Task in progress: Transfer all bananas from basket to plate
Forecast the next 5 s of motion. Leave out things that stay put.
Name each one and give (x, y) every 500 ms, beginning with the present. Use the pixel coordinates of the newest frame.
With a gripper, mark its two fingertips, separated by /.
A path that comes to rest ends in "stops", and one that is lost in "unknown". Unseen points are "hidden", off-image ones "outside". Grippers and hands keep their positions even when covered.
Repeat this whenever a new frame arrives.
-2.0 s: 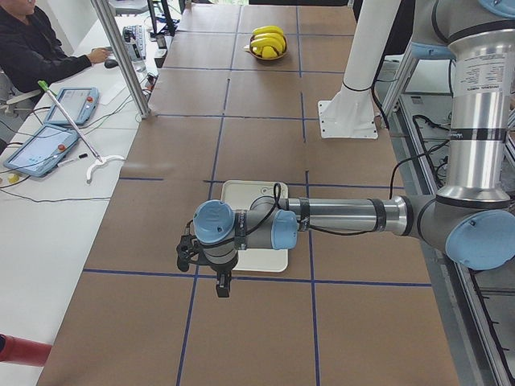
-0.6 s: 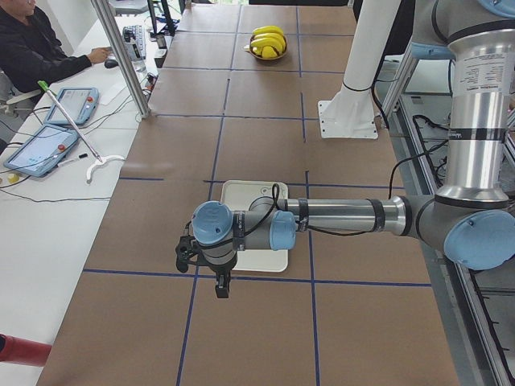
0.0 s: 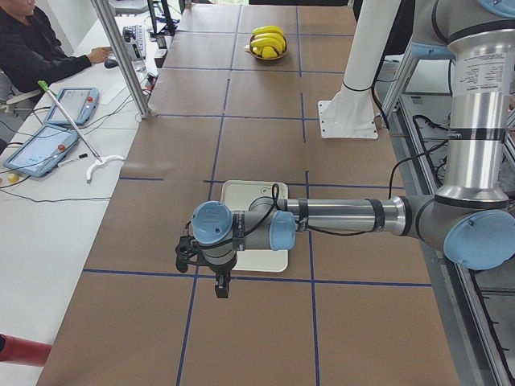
robot's left gripper: (226, 290)/(228, 260) (226, 291)/(228, 260) (225, 289)/(227, 259) (219, 280)/(223, 250) (216, 276)/(221, 247) stops
robot's right gripper: (255, 0)/outside (255, 0)/outside outside outside outside (251, 2)/outside (254, 9)/(253, 3) (265, 12)/(263, 6) (270, 23)/(269, 16) (272, 30)/(271, 22) (275, 31)/(274, 24)

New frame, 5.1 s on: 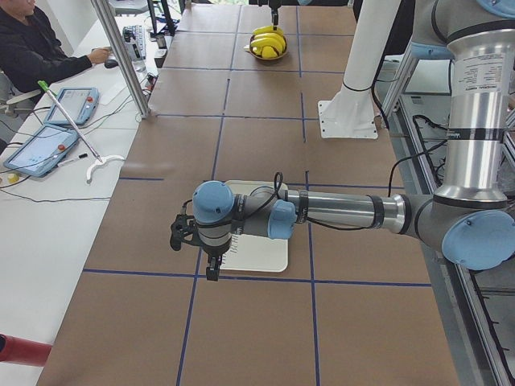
long yellow banana: (268, 32) (268, 32) (267, 32) (265, 26) (260, 20) (253, 26) (246, 32) (251, 46) (259, 62) (267, 78) (267, 79)
robot's left gripper: (215, 274)/(221, 244) (215, 274)/(221, 245) (217, 270)/(222, 241) (217, 270)/(222, 240) (217, 268)/(222, 238) (215, 265)/(221, 236) (213, 258)/(218, 229) (206, 227)/(209, 200) (207, 175)/(208, 151) (226, 128)/(223, 105) (245, 90)/(239, 68)
robot's right gripper: (276, 31)/(274, 24) (277, 33)/(275, 27) (277, 35)/(276, 30) (275, 32)/(275, 28) (272, 18)/(272, 16) (258, 15)/(258, 13) (257, 30)/(256, 29) (262, 57)/(262, 56) (273, 76)/(273, 76) (280, 82)/(280, 83) (280, 84)/(280, 85)

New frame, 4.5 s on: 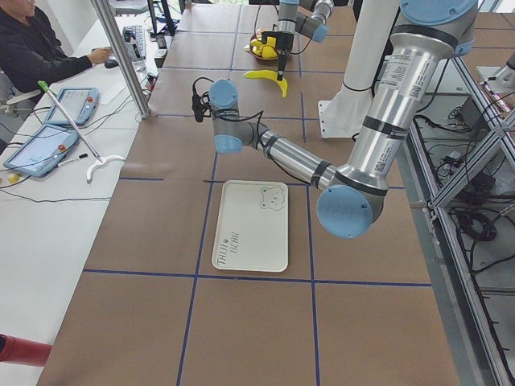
long yellow banana: (267, 79) (267, 79) (267, 80) (267, 80) (263, 84) (259, 89) (255, 97) (248, 155) (251, 194) (255, 232) (253, 241)
robot's left gripper: (226, 127)/(223, 104) (246, 89)/(240, 68) (260, 84)/(254, 63) (261, 85)/(255, 67) (260, 80)/(257, 72) (259, 81)/(256, 74) (243, 100)/(241, 93) (239, 157)/(237, 150) (247, 210)/(245, 202) (246, 242)/(245, 234) (242, 247)/(241, 239)
robot's right gripper: (280, 82)/(280, 83) (280, 84)/(280, 85) (280, 84)/(280, 85) (281, 84)/(280, 85) (281, 84)/(280, 85) (282, 78)/(281, 81) (277, 69)/(277, 74) (262, 59)/(264, 61) (256, 55)/(260, 55) stops

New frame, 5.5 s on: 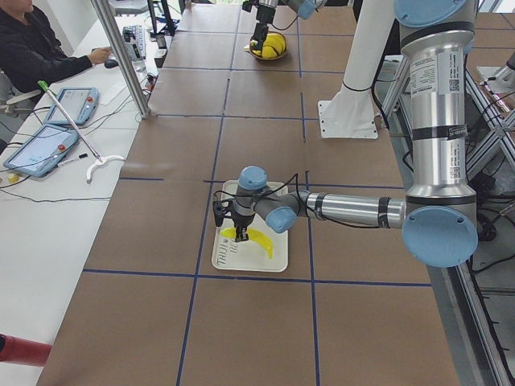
robot's left gripper: (238, 241)/(236, 234) (239, 242)/(236, 222) (234, 221)/(230, 199) (231, 213)/(228, 191) stops
robot's right gripper: (256, 52)/(260, 52) (256, 50)/(260, 50) (262, 44)/(264, 41) (271, 39)/(272, 32) (274, 40)/(274, 32) (274, 43)/(273, 36) (274, 45)/(273, 38) (273, 47)/(272, 40) (273, 46)/(273, 42) (273, 41)/(273, 38) (269, 36)/(269, 34)

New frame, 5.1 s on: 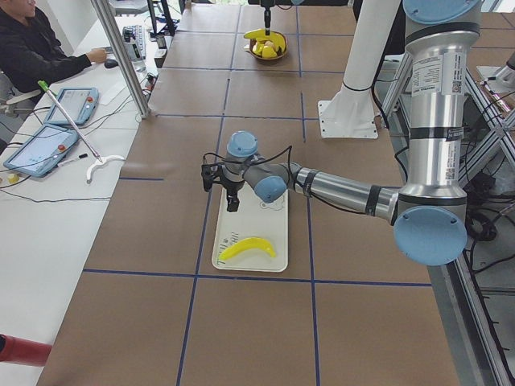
curved yellow banana: (263, 37) (266, 50) (269, 63) (272, 77) (272, 78) (272, 78) (272, 78) (270, 83) (261, 105) (260, 148) (259, 192)
robot's left gripper: (229, 208)/(226, 187) (229, 169)/(225, 149) (241, 119)/(235, 99) (256, 93)/(249, 74) (263, 88)/(257, 68) (266, 86)/(260, 69) (264, 81)/(262, 73) (264, 83)/(261, 75) (248, 107)/(245, 100) (244, 161)/(241, 154) (246, 201)/(244, 194)
robot's right gripper: (268, 38)/(268, 36) (268, 59)/(268, 58) (276, 71)/(276, 70) (280, 76)/(279, 76) (281, 77)/(280, 76) (281, 77)/(280, 76) (281, 77)/(280, 76) (282, 73)/(281, 72) (280, 67)/(279, 67) (271, 62)/(271, 62) (268, 61)/(268, 61)

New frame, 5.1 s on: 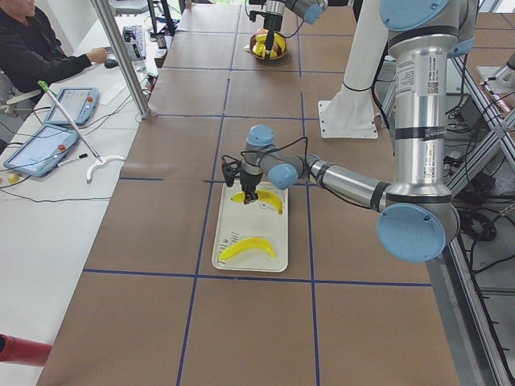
curved yellow banana: (258, 199) (255, 216) (253, 223) stops
robot's left gripper: (246, 205)/(244, 198) (244, 219)/(242, 212) (244, 223)/(240, 206) (244, 200)/(240, 181) (240, 186)/(236, 167) (239, 167)/(234, 149) (245, 148)/(239, 131) (246, 143)/(240, 126) stops
robot's right gripper: (268, 61)/(268, 61) (267, 62)/(268, 61) (266, 61)/(266, 60) (260, 52)/(262, 51) (269, 38)/(270, 34) (279, 33)/(278, 28) (279, 37)/(279, 30) (278, 40)/(279, 32) (278, 41)/(280, 33) (278, 42)/(279, 37) (276, 35)/(277, 33)

